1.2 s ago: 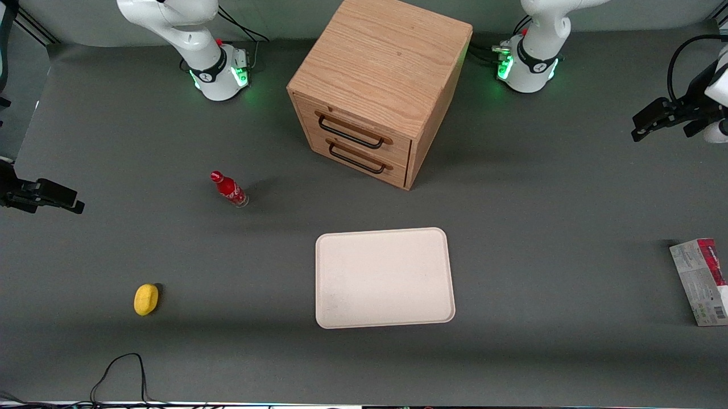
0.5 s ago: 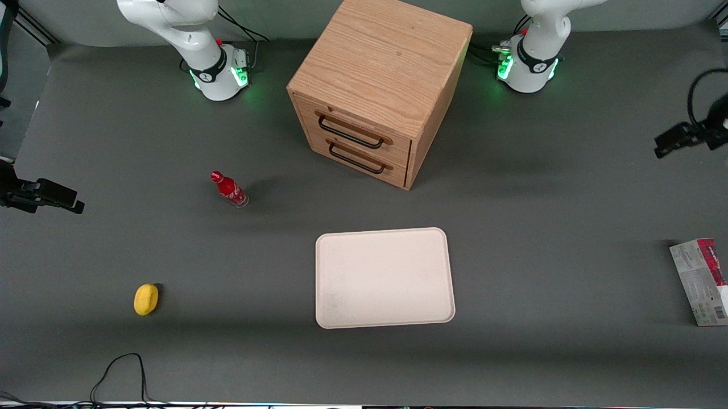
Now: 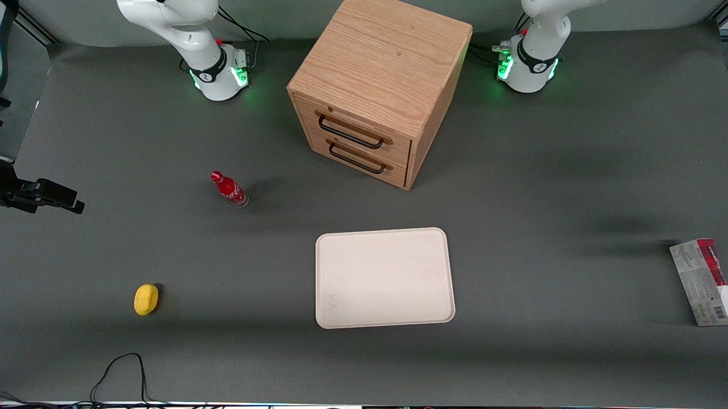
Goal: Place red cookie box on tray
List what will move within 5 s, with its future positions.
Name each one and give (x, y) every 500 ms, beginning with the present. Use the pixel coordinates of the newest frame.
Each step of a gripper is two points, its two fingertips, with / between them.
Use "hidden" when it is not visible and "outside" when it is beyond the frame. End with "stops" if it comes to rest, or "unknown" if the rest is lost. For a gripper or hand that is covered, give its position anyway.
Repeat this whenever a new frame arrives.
red cookie box: (704, 282) (704, 282) (706, 282) (678, 276) (640, 269) (537, 263) (457, 269) (443, 271) stops
gripper: outside (710, 262)/outside (700, 280)/(718, 280) (702, 283)/(705, 283) (655, 267)/(657, 268) (526, 260)/(529, 260) (449, 269)/(451, 269) (437, 273)/(445, 272) (440, 281)/(476, 277) (570, 256)/(615, 253) (623, 181)/(670, 176)

